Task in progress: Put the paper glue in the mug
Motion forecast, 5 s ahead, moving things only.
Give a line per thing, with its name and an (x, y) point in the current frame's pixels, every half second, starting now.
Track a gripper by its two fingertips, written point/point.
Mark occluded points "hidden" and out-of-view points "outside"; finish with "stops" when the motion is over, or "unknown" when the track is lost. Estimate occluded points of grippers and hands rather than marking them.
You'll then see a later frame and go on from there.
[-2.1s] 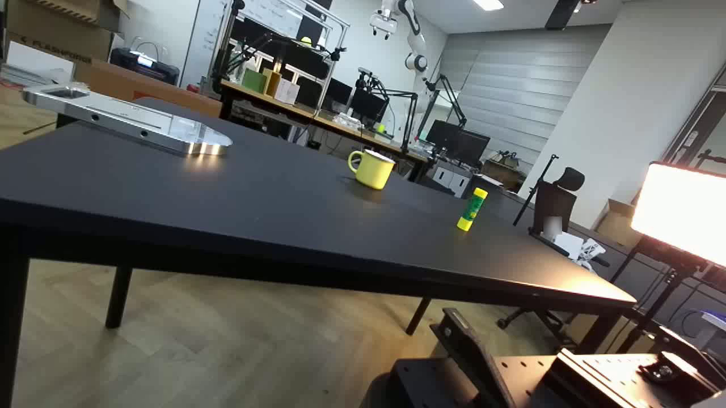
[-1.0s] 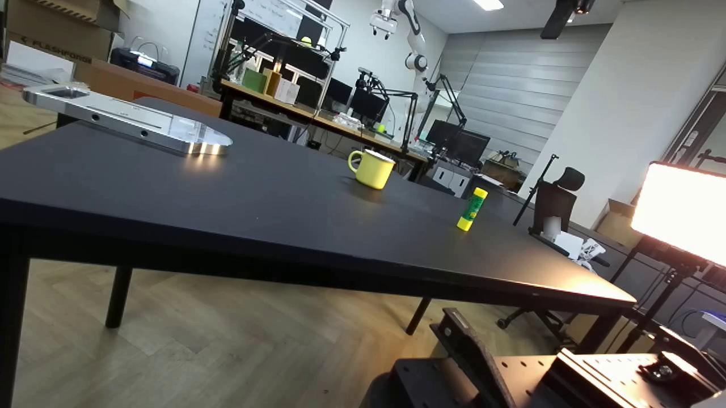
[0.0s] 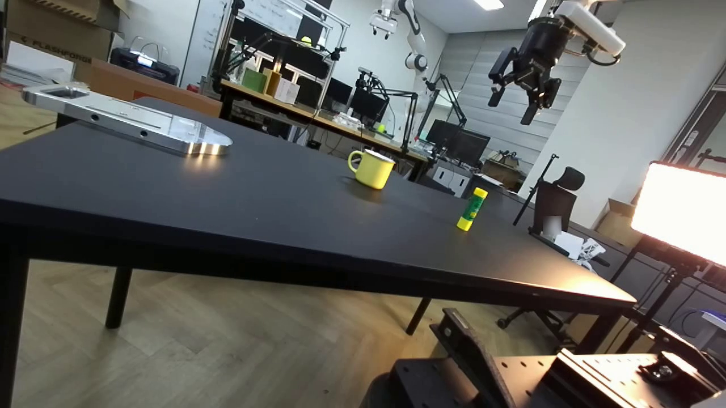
gripper: (523, 124)/(493, 107) (519, 138)/(488, 124) (520, 140)/(489, 127) (513, 148)/(483, 135) (503, 174)/(472, 163) (503, 188)/(472, 178) (501, 199)/(469, 190) (487, 203)/(466, 197) (485, 204)/(480, 202) (492, 190)/(484, 188) (510, 192)/(484, 186)

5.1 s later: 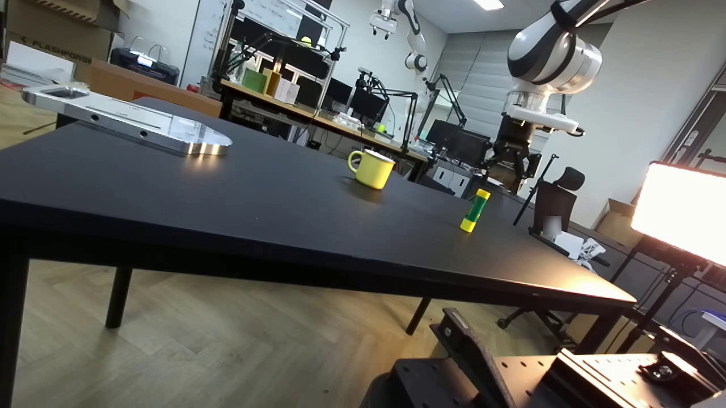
green and yellow glue stick: (475, 211) (475, 211) (477, 212) (479, 208) (475, 188) (464, 158) (460, 156) (454, 152) (439, 143) (415, 131) (396, 132)
gripper: (512, 193)/(484, 186) (512, 197)/(480, 189) (504, 208)/(475, 201) (492, 209)/(480, 206) (486, 183)/(475, 180) (469, 150)/(458, 146) (466, 150)/(455, 146) (465, 150)/(454, 147) (448, 137)/(438, 134) (423, 127)/(414, 124) (403, 127)/(393, 123)

